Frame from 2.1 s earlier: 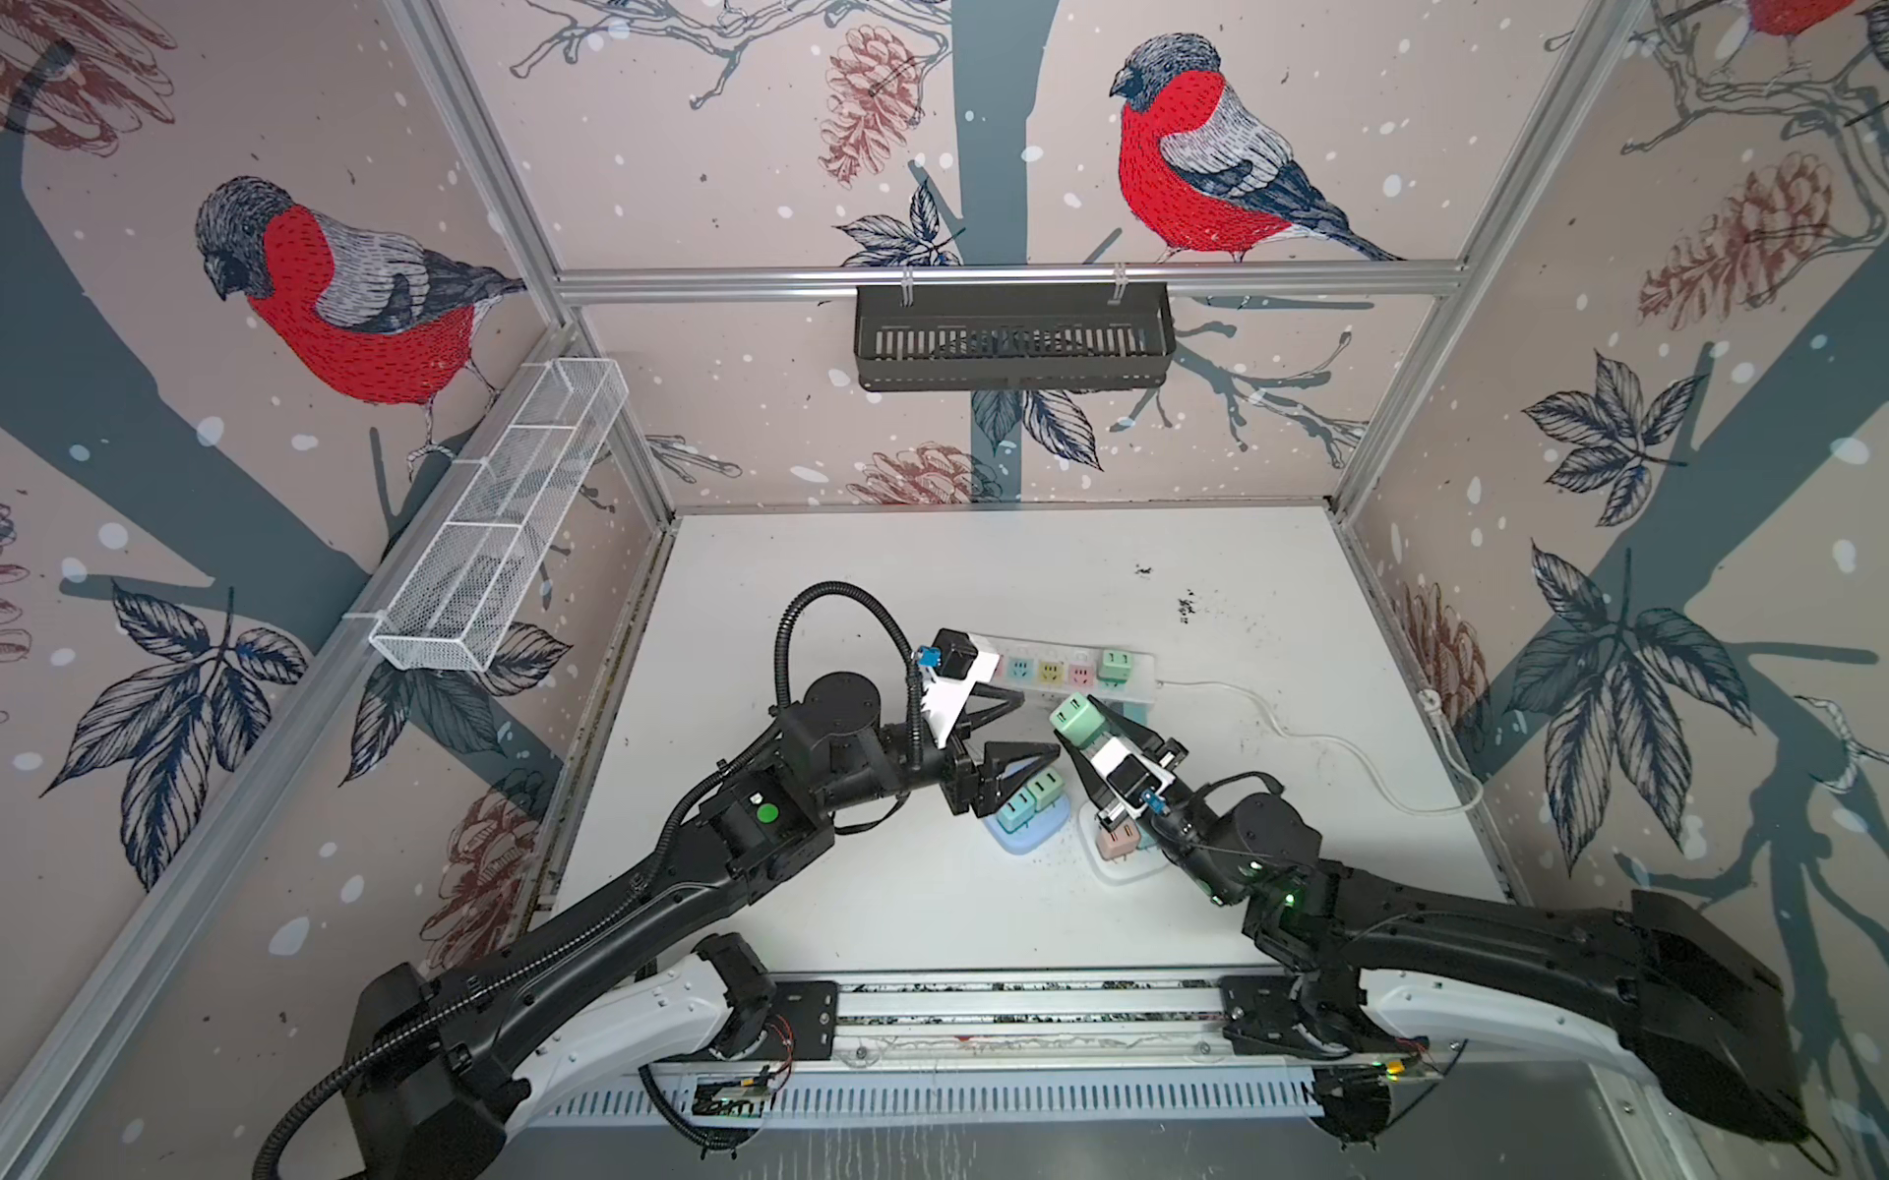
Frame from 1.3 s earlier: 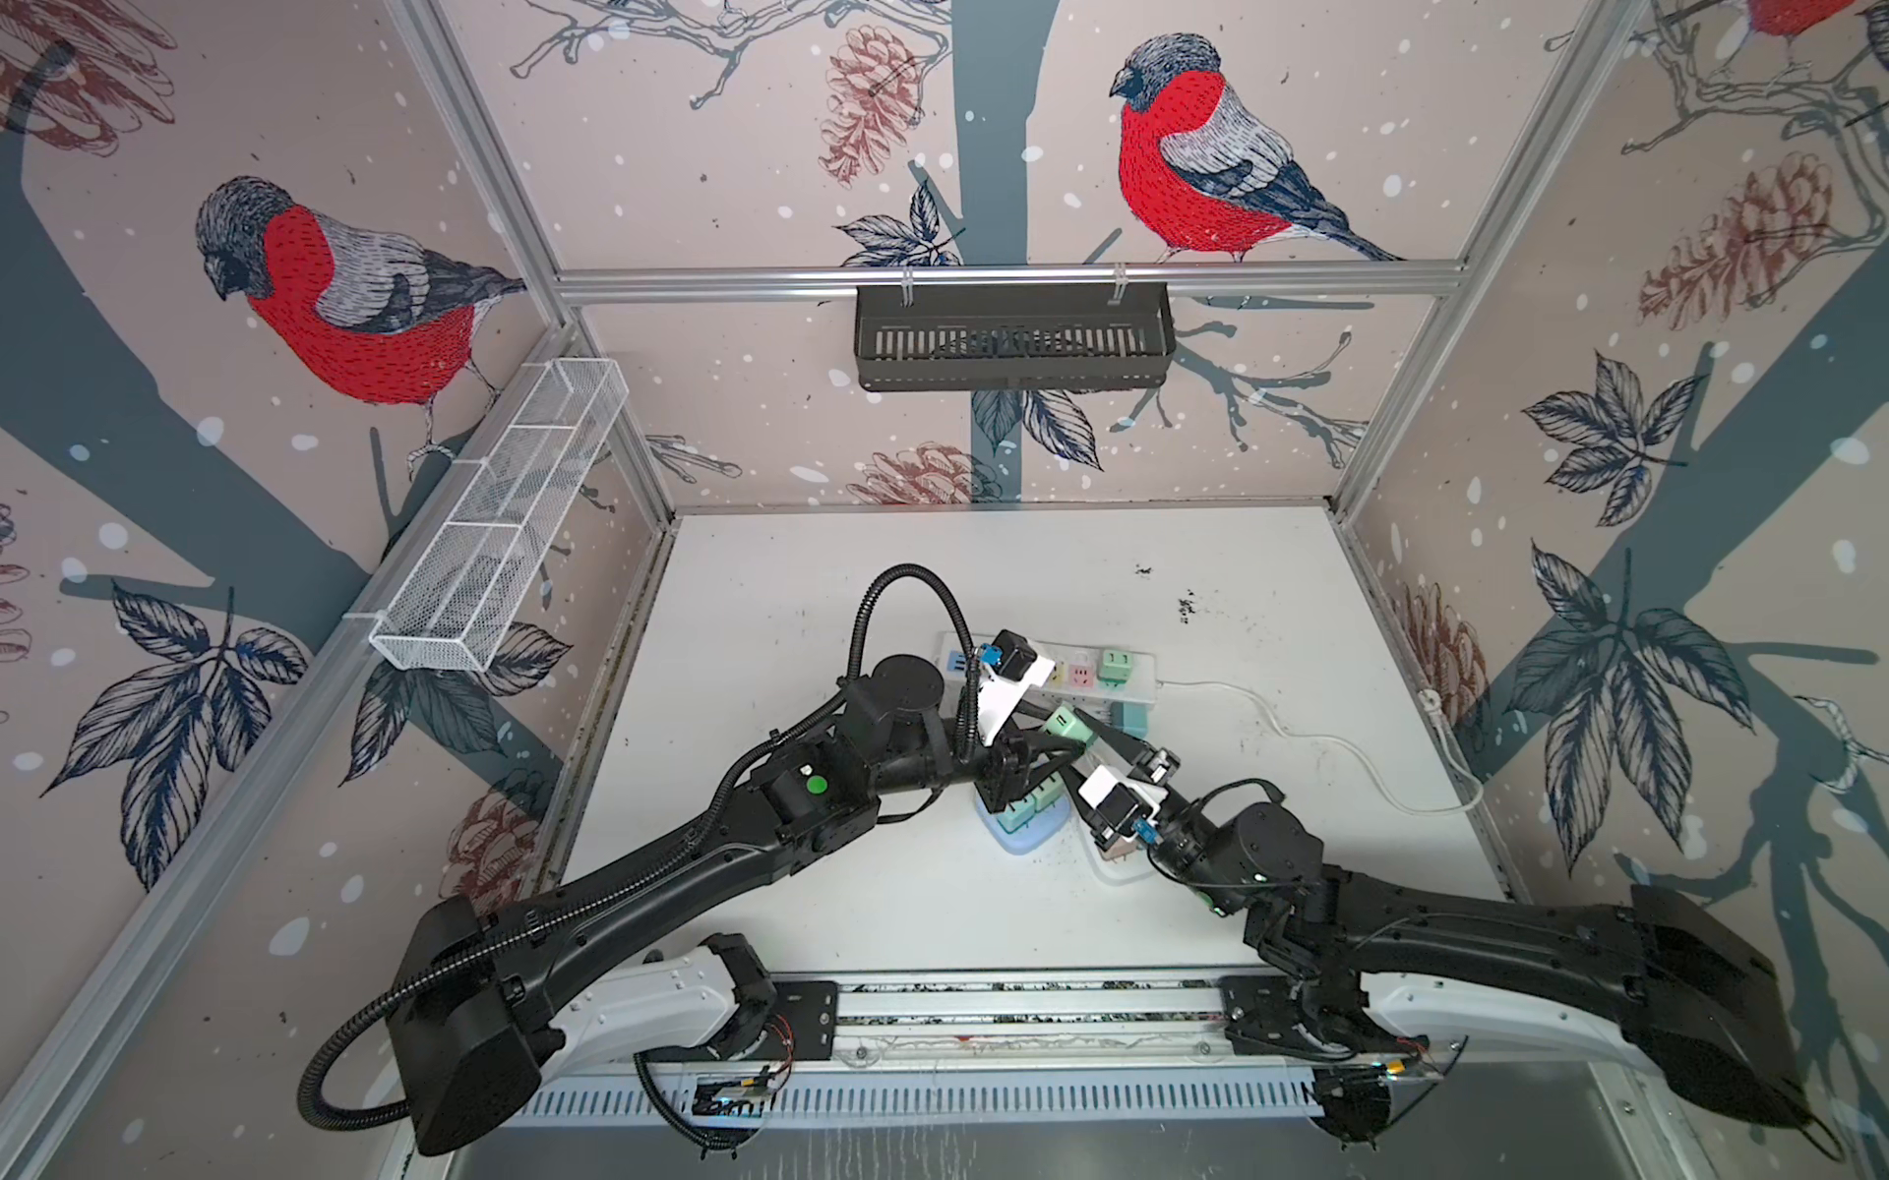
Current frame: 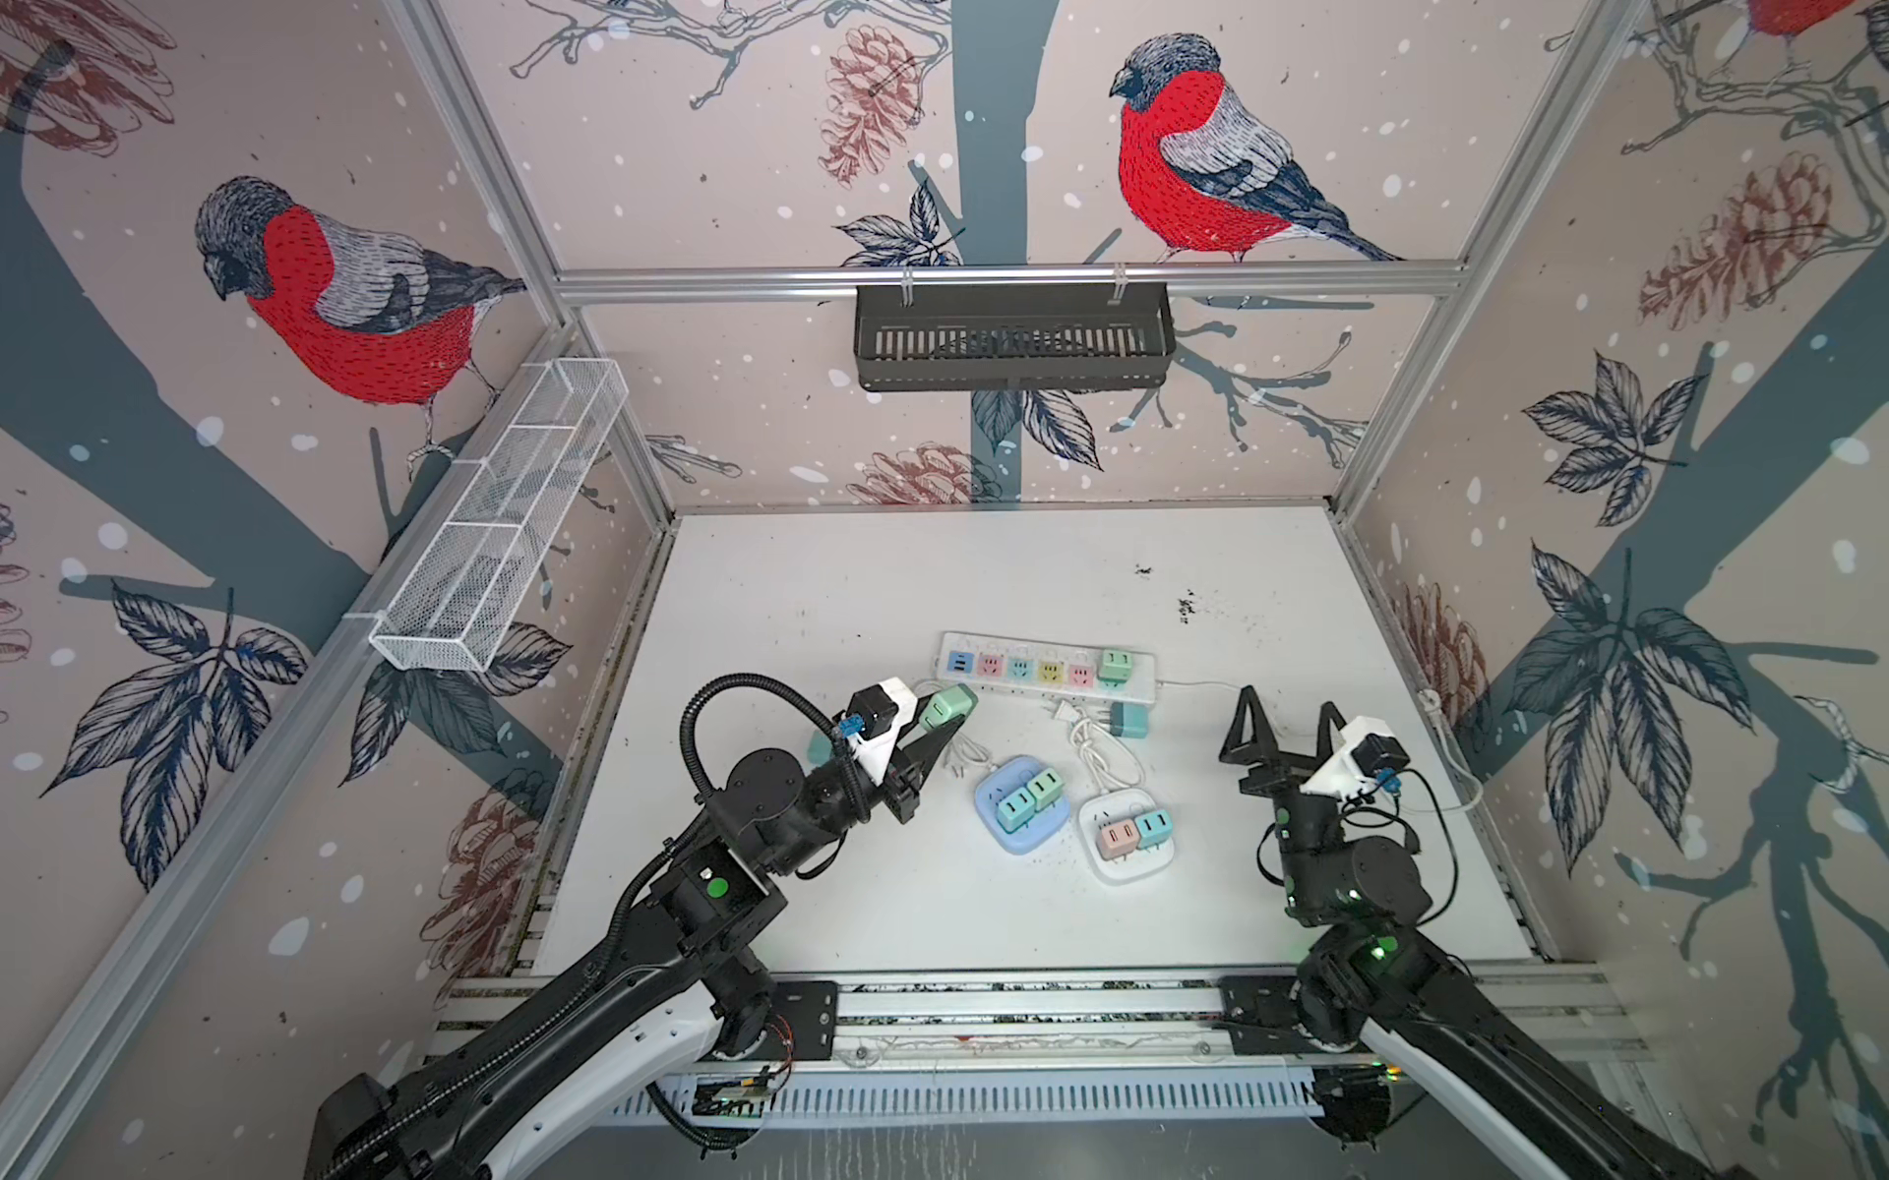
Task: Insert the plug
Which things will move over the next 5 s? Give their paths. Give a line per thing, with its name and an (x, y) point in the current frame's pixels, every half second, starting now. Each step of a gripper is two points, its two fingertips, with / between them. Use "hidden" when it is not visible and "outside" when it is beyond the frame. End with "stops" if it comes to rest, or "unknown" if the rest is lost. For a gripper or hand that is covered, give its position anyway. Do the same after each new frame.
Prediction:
light green plug: (948, 708) (980, 705) hidden (1018, 646) (1045, 625) hidden hidden hidden hidden (1077, 658) (1078, 658)
left gripper: (936, 696)/(965, 717) (971, 696)/(989, 717) (977, 658)/(989, 678) (1012, 637)/(1030, 655) (1039, 617)/(1054, 634) (1054, 625)/(1068, 640) (1067, 640)/(1077, 657) (1074, 649)/(1083, 667) (1074, 649)/(1083, 667) (1073, 647)/(1083, 670) (1048, 648)/(1066, 682)

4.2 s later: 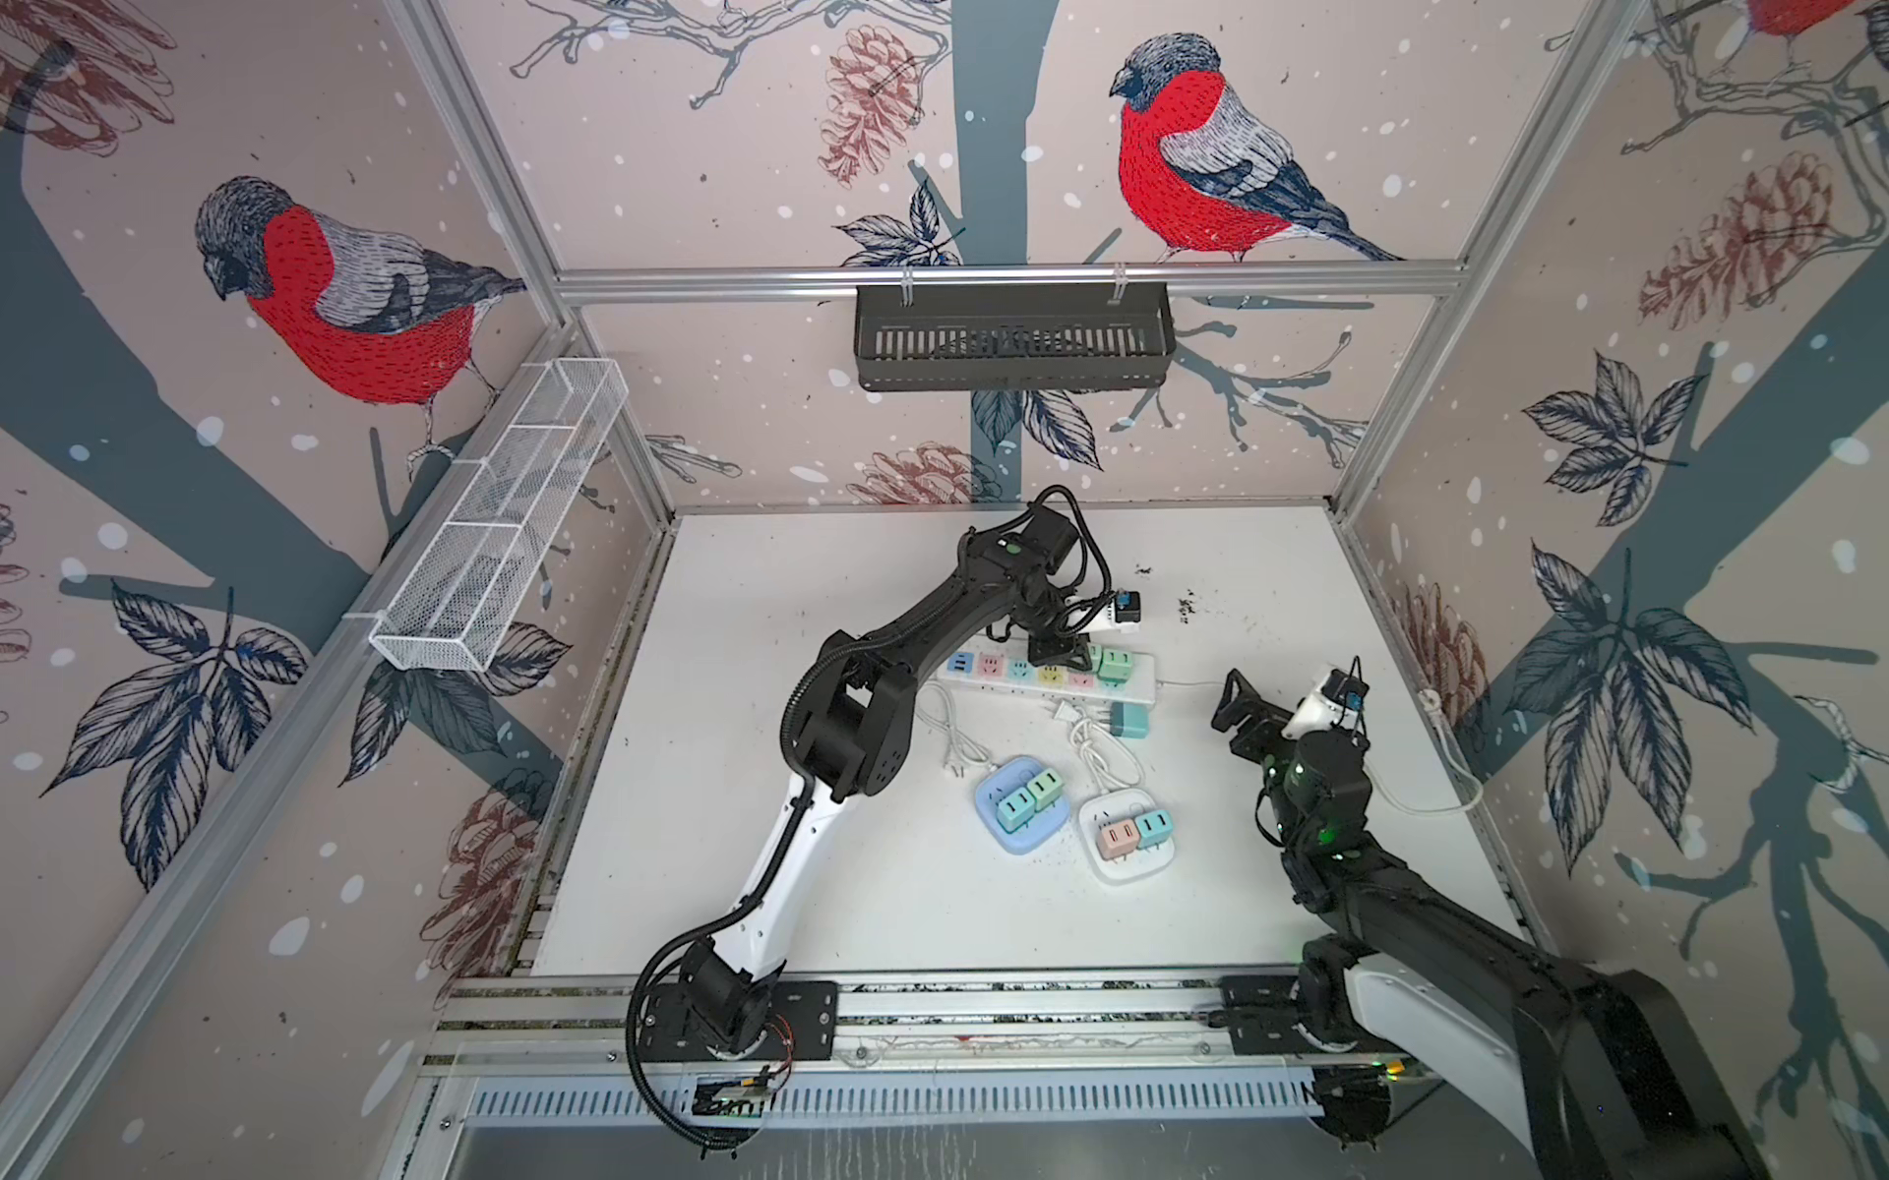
left gripper: (1074, 649)/(1083, 667) (1069, 646)/(1081, 674) (1030, 650)/(1053, 689) (991, 653)/(1025, 704) (932, 637)/(985, 676) (856, 597)/(937, 592) (847, 596)/(930, 593) (842, 601)/(925, 598) stops
right gripper: (1234, 667)/(1302, 702) (1234, 670)/(1302, 702) (1234, 673)/(1303, 704) (1234, 676)/(1304, 707) (1228, 677)/(1299, 703) (1218, 665)/(1288, 686) (1207, 633)/(1261, 653) (1148, 643)/(1166, 674) (1115, 683)/(1116, 725) (1099, 701)/(1099, 742) (1124, 706)/(1119, 749)

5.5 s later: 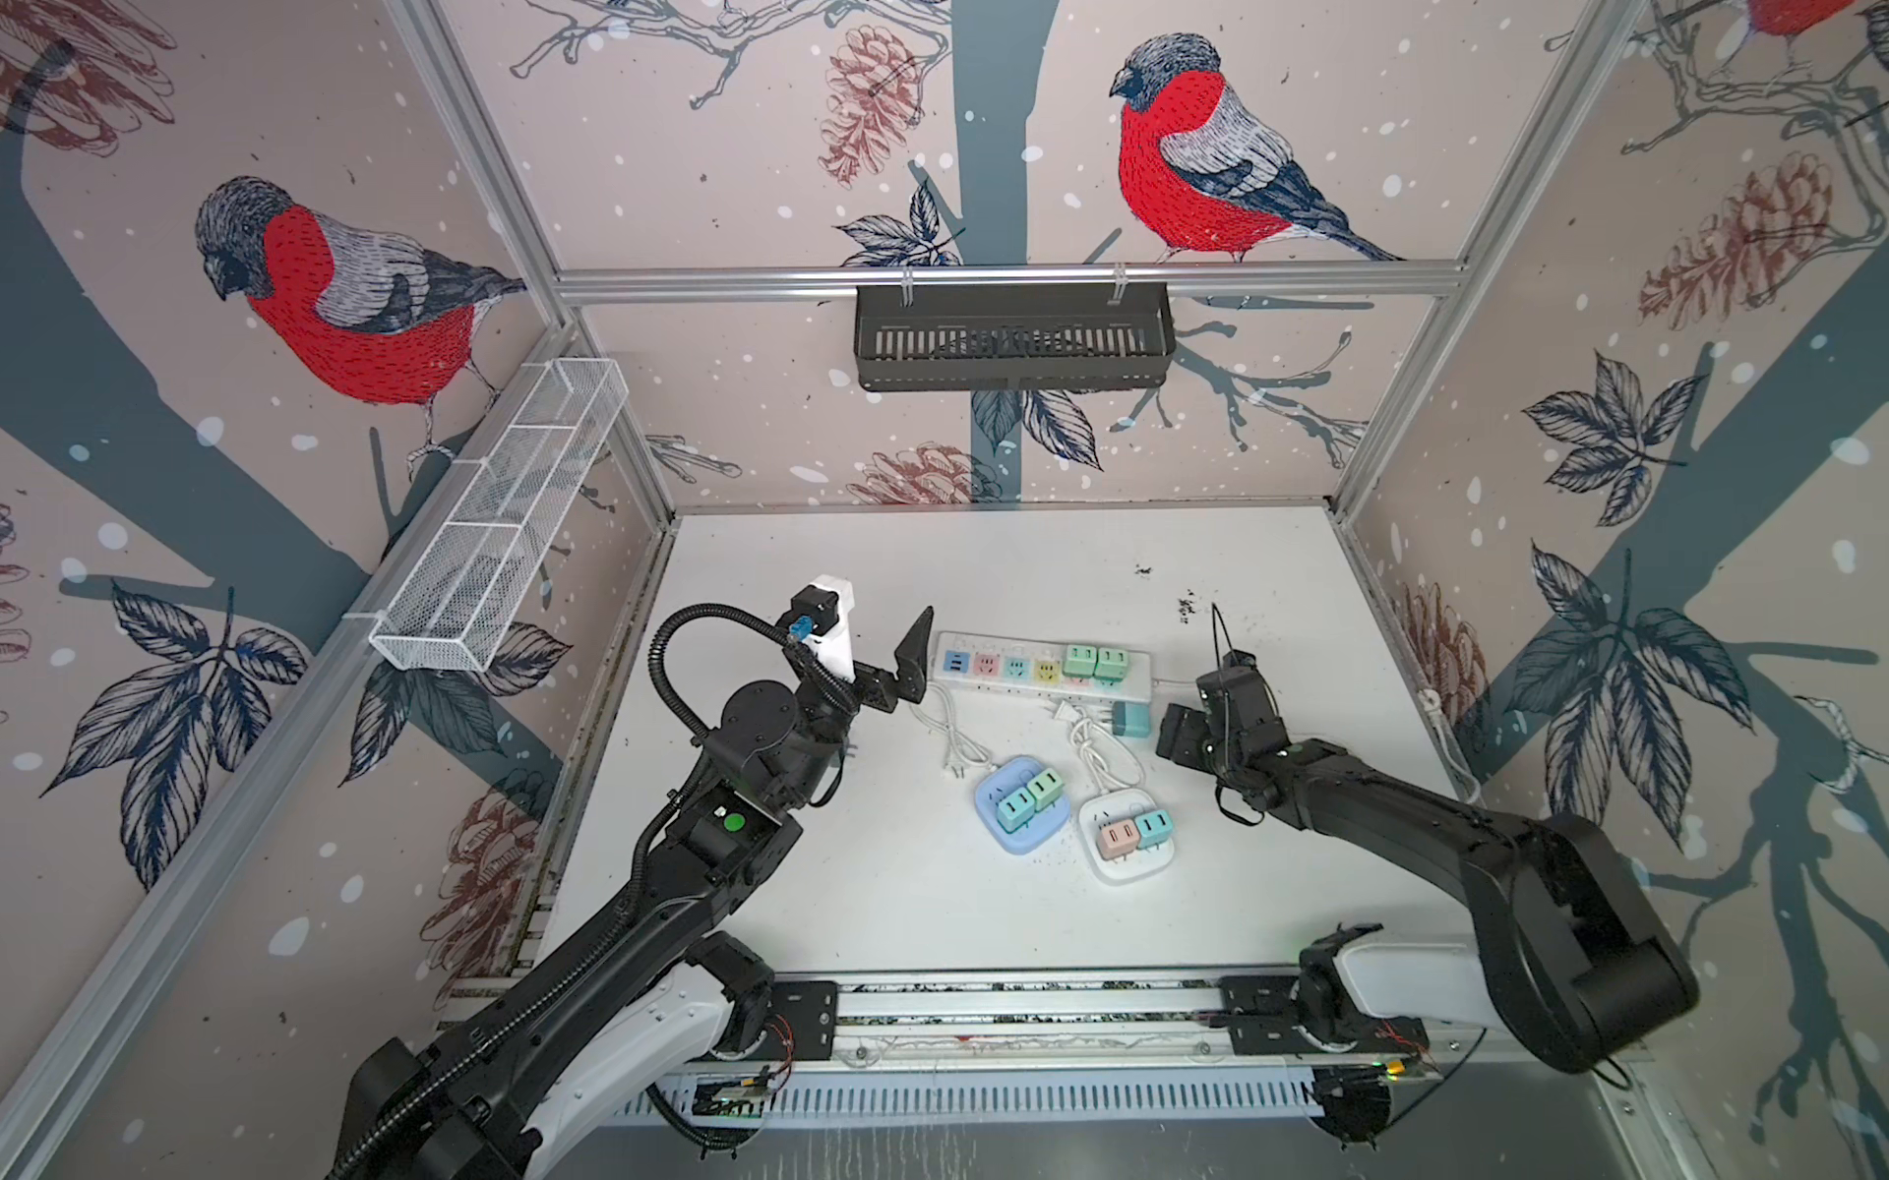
teal plug: (1128, 717) hidden hidden hidden hidden hidden hidden hidden hidden hidden (1172, 696)
left gripper: (847, 602)/(933, 605) (850, 602)/(936, 605) (850, 602)/(936, 606) (850, 602)/(936, 607) (850, 602)/(936, 608) (850, 602)/(936, 608) (850, 602)/(936, 608) (850, 602)/(936, 608) (850, 602)/(936, 608) (868, 591)/(949, 606) (886, 581)/(962, 605)
right gripper: (1169, 708)/(1157, 752) (1110, 687)/(1104, 729) (1143, 701)/(1132, 741) (1176, 714)/(1160, 753) (1185, 726)/(1167, 763) (1175, 723)/(1157, 758) (1169, 696)/(1154, 732) (1163, 692)/(1150, 730) (1157, 690)/(1145, 732) (1156, 690)/(1169, 712) (1154, 690)/(1192, 693)

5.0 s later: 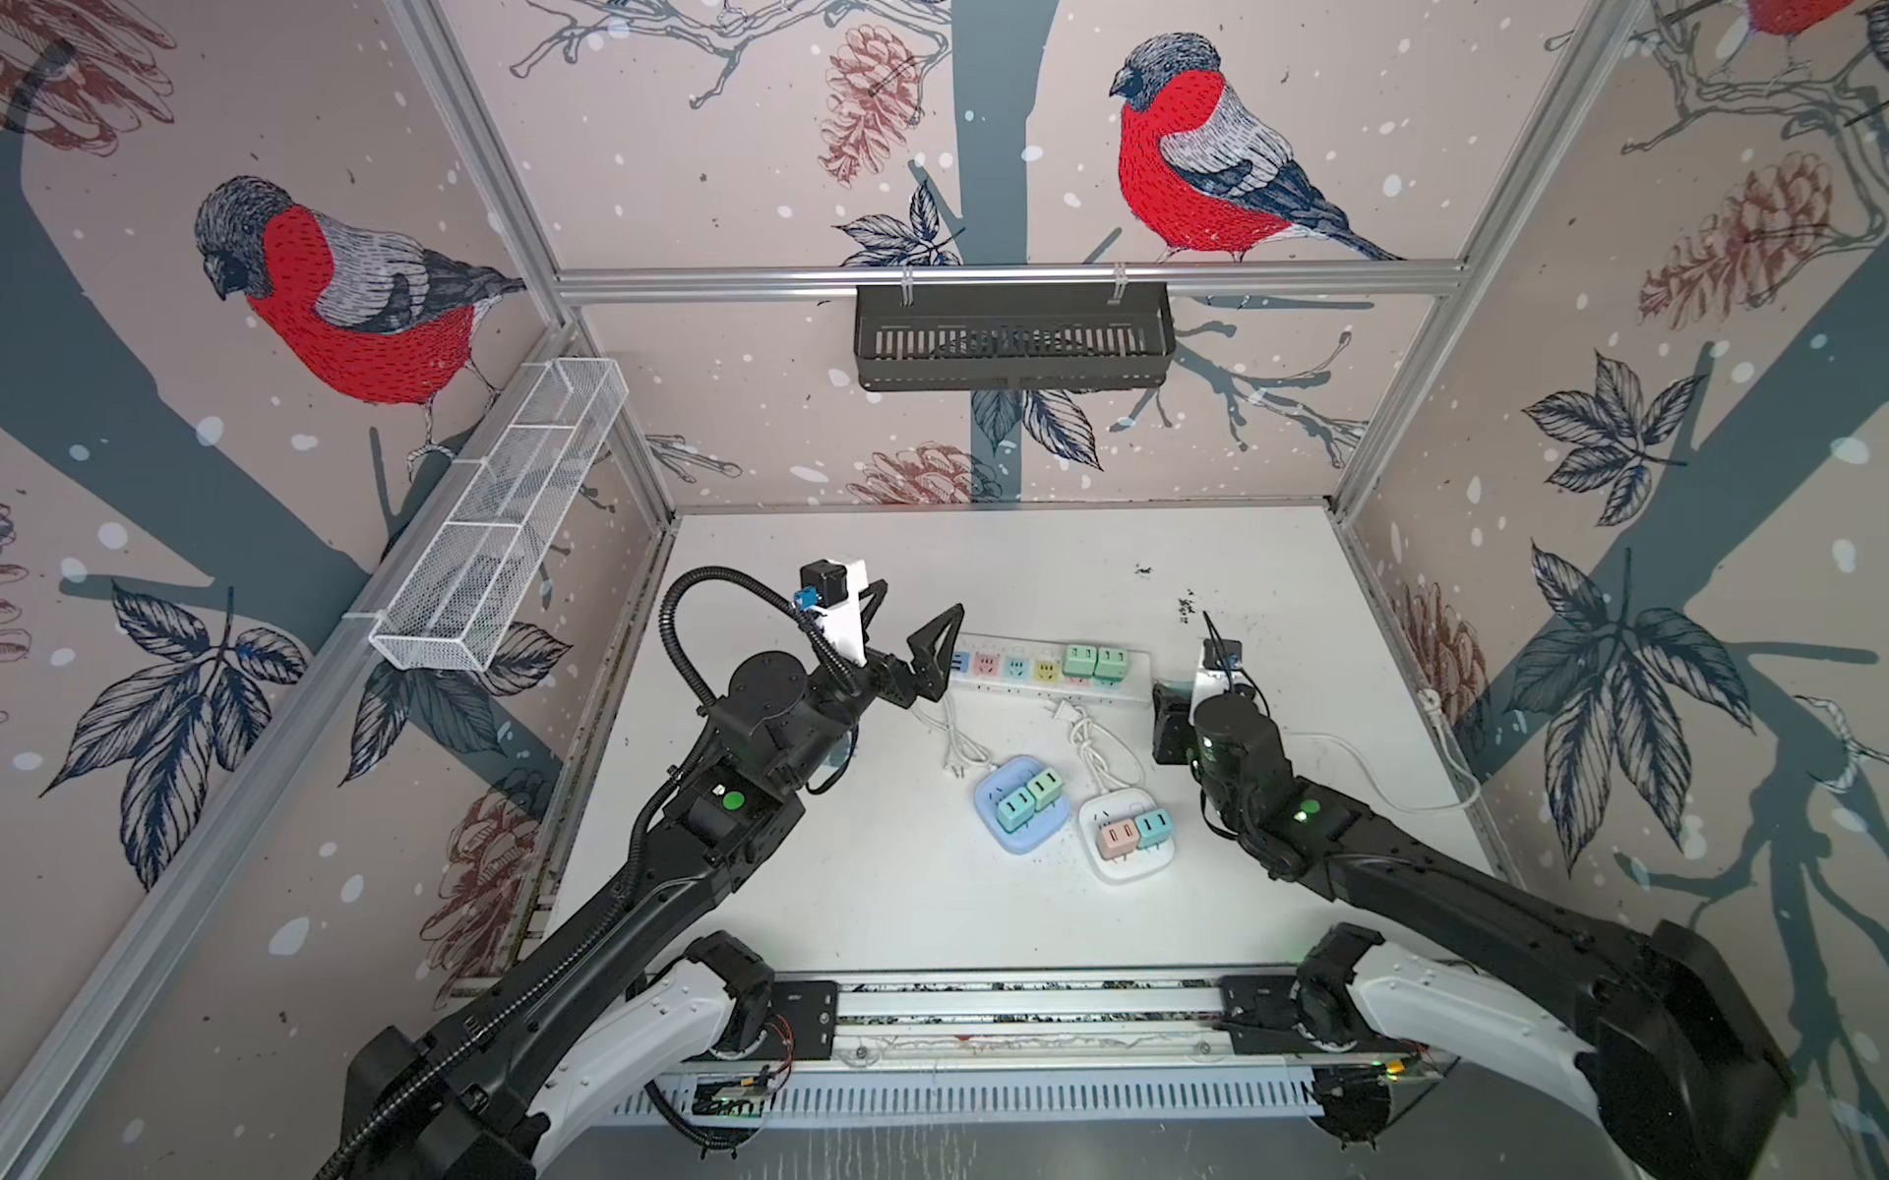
teal plug: (1172, 696) (1165, 725) (1153, 750) (1151, 757) (1149, 758) (1134, 746) (1029, 668) (1006, 649) (1017, 640) (1023, 640) (1021, 658)
left gripper: (886, 581)/(962, 605) (988, 615)/(1046, 657) (1072, 661)/(1112, 710) (1116, 708)/(1144, 754) (1135, 732)/(1153, 769) (1127, 729)/(1143, 756) (1018, 654)/(1043, 680) (998, 637)/(1015, 661) (1010, 630)/(1027, 651) (1018, 631)/(1034, 650) (1020, 649)/(1032, 670)
right gripper: (1154, 690)/(1192, 693) (1142, 724)/(1182, 712) (1129, 756)/(1166, 729) (1130, 766)/(1163, 736) (1133, 770)/(1163, 737) (1125, 768)/(1184, 720) (1153, 738)/(1243, 692) (1210, 702)/(1296, 681) (1219, 694)/(1299, 685) stops

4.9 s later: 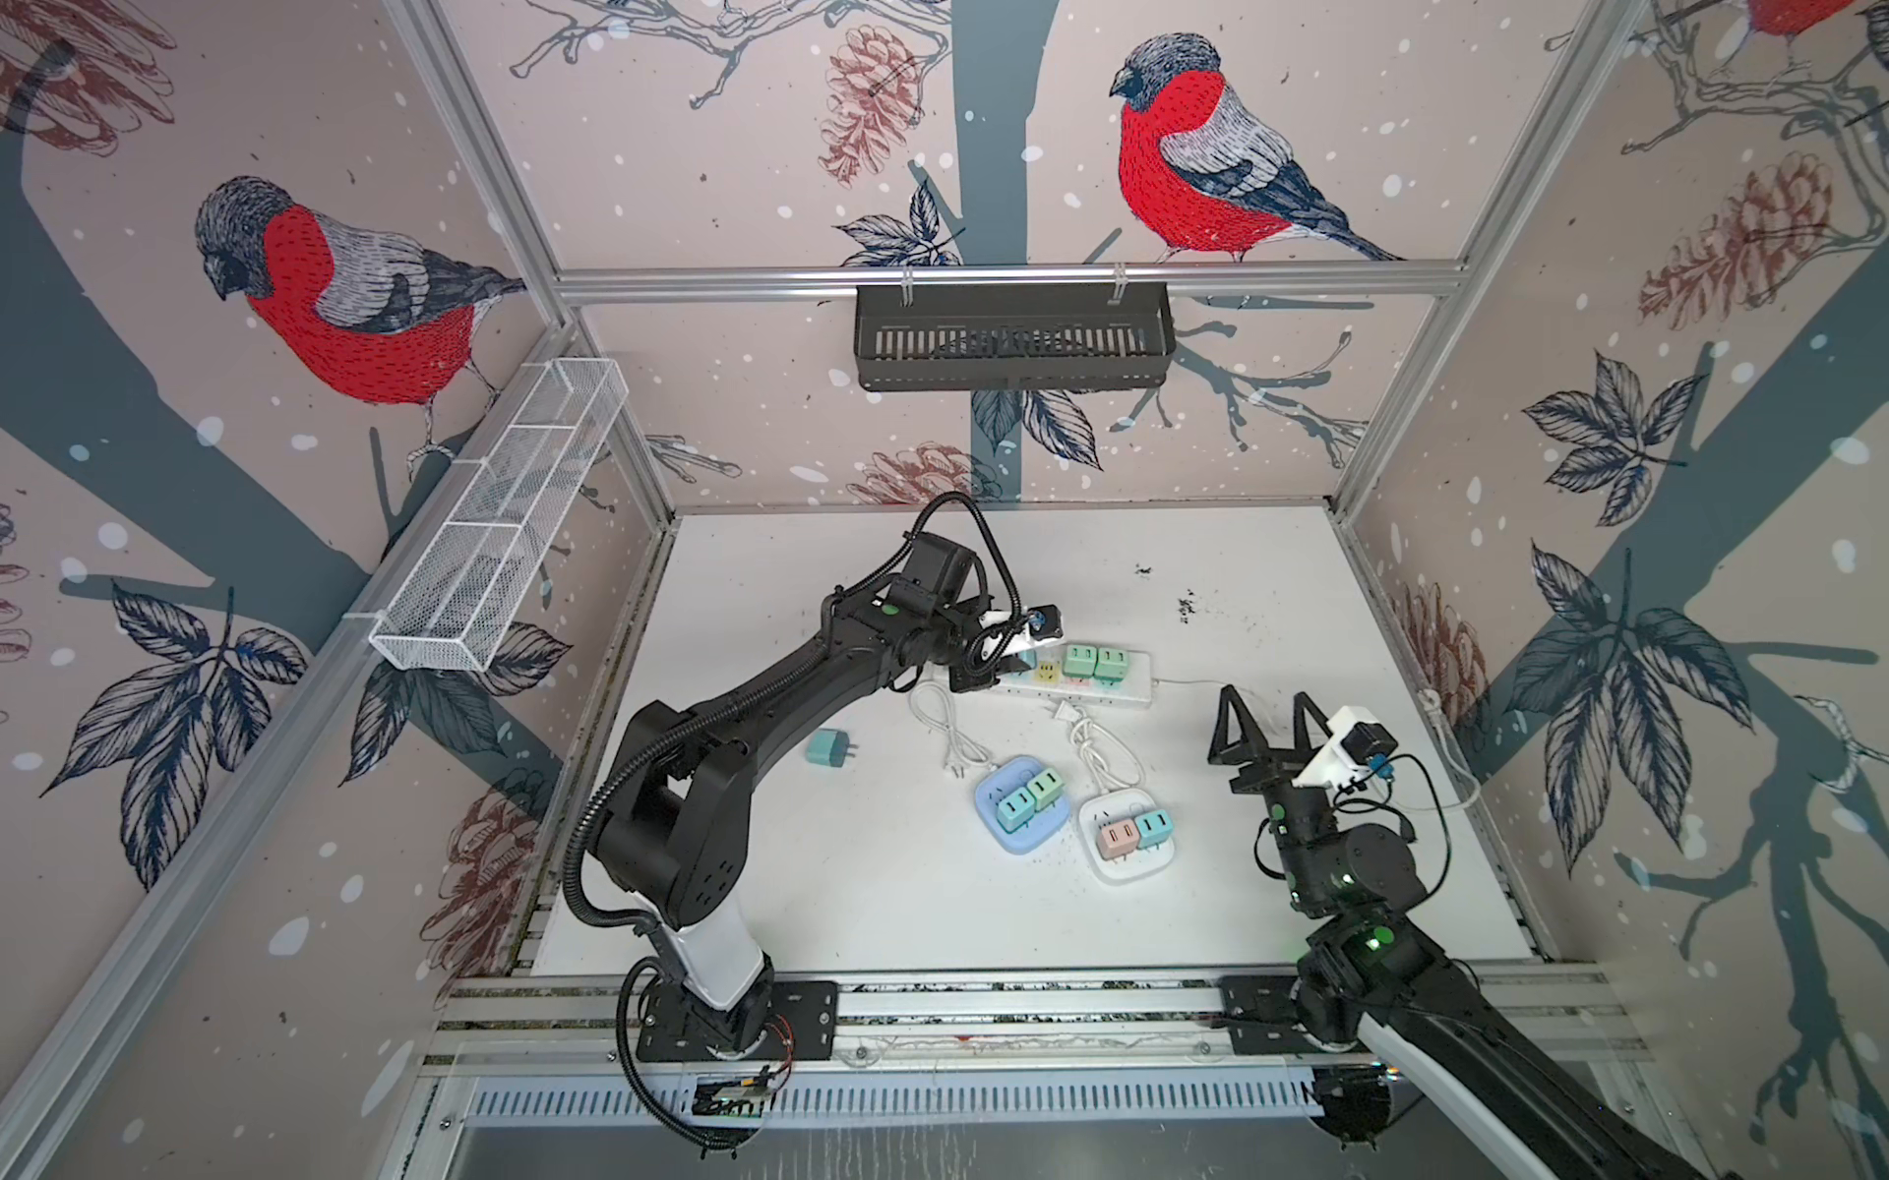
left gripper: (1018, 649)/(1030, 670) (1028, 650)/(1038, 670) (1037, 651)/(1047, 670) (1045, 652)/(1054, 670) (1047, 648)/(1055, 666) (1051, 644)/(1060, 662) (1050, 645)/(1061, 684) (1039, 642)/(1053, 692) (967, 582)/(1023, 638) (883, 561)/(948, 622) (804, 563)/(861, 626)
right gripper: (1228, 684)/(1302, 690) (1224, 687)/(1297, 697) (1219, 689)/(1293, 703) (1216, 690)/(1290, 708) (1216, 689)/(1290, 706) (1214, 687)/(1288, 705) (1213, 687)/(1287, 705) (1213, 685)/(1287, 705) (1237, 671)/(1302, 709) (1144, 682)/(1194, 726) (1005, 703)/(1039, 747)

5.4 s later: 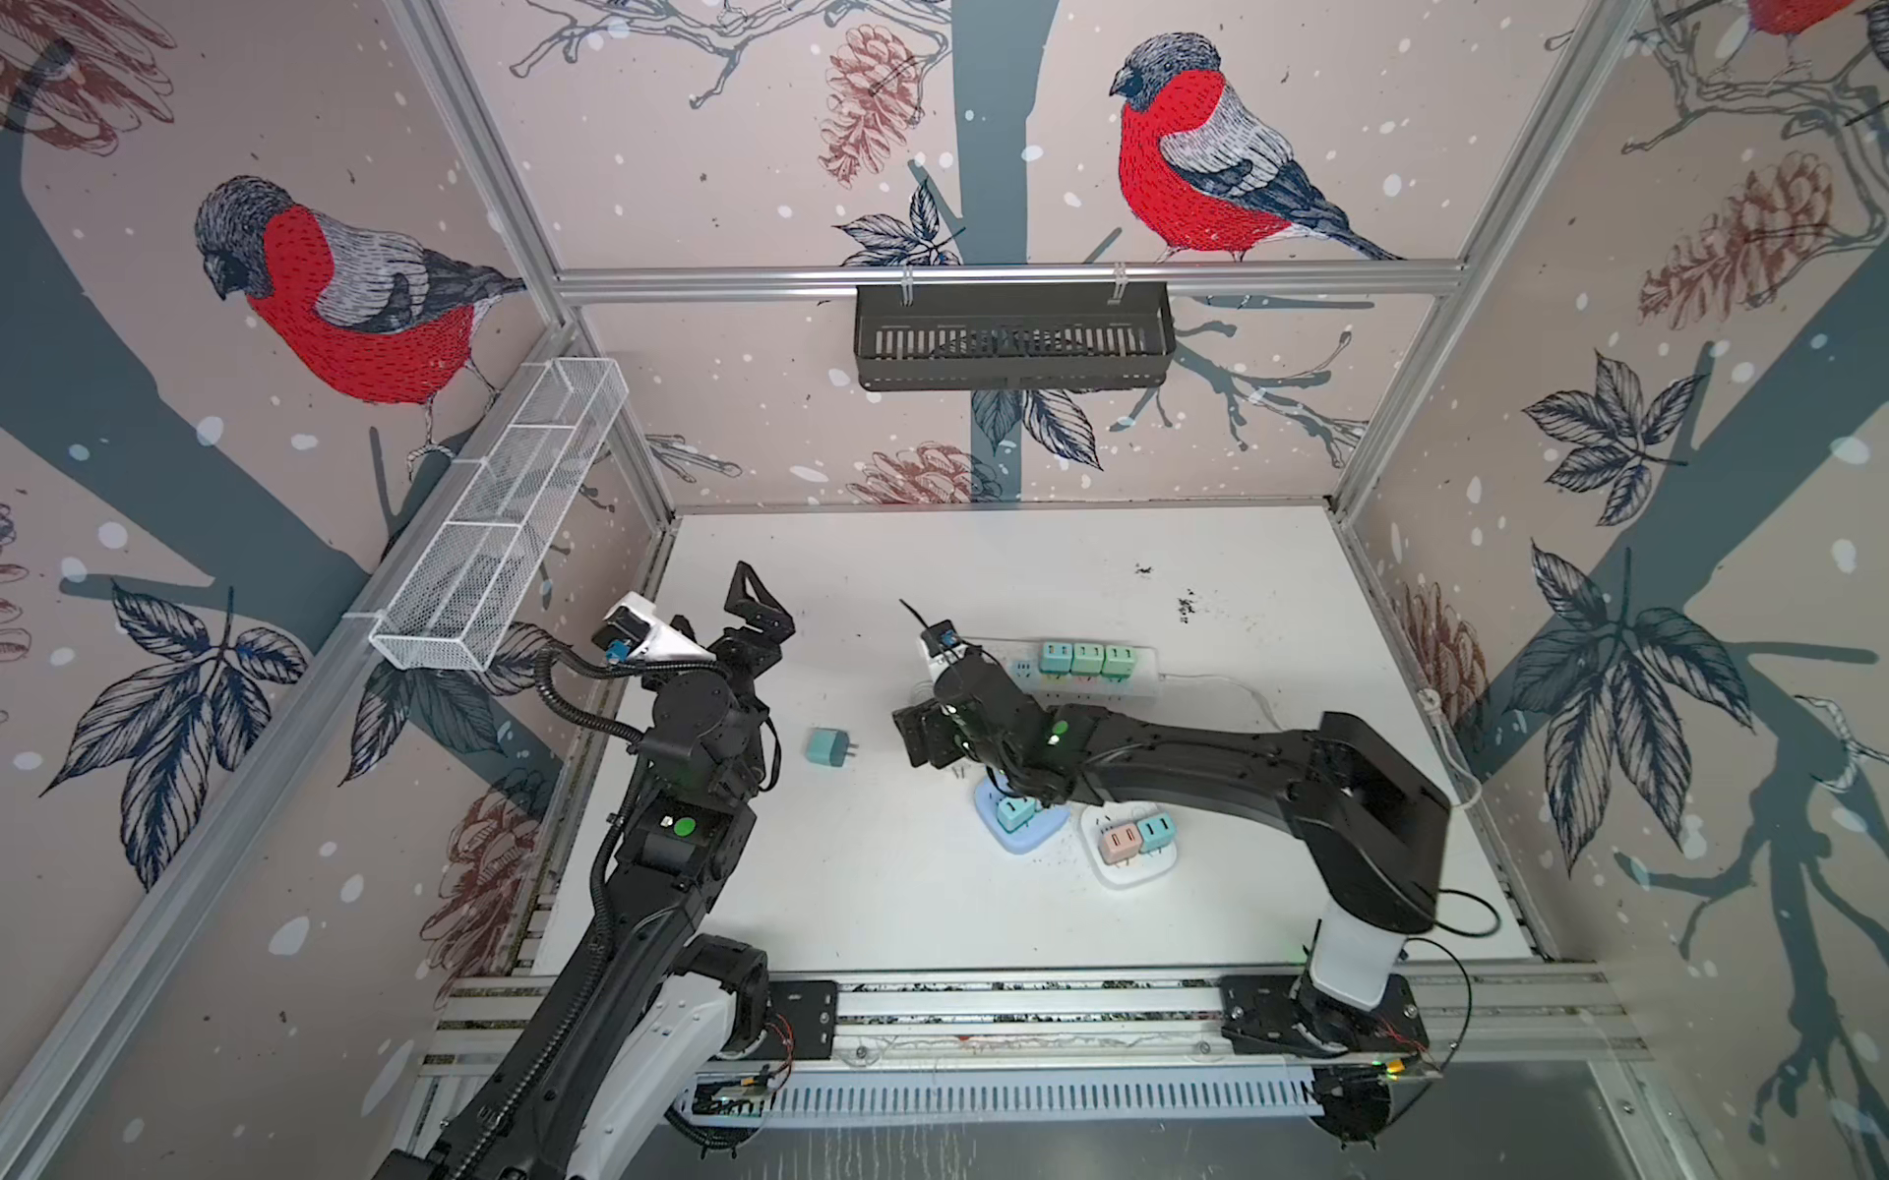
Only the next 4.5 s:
teal plug: (829, 746) (828, 746) (827, 746) (852, 727) (883, 704) (915, 680) (1058, 638) (1151, 640) (1136, 658) (1122, 676)
left gripper: (741, 563)/(791, 628) (710, 580)/(767, 636) (679, 596)/(743, 644) (687, 593)/(748, 644) (705, 585)/(761, 641) (723, 577)/(774, 638) (783, 568)/(845, 564) (962, 569)/(1024, 617) (1048, 611)/(1089, 678) (1074, 640)/(1104, 693)
right gripper: (894, 720)/(915, 764) (863, 725)/(875, 767) (833, 731)/(834, 769) (849, 720)/(856, 743) (876, 705)/(894, 710) (904, 690)/(931, 676) (1041, 643)/(1078, 637) (1128, 646)/(1172, 643) (1116, 670)/(1160, 649) (1107, 693)/(1139, 658)

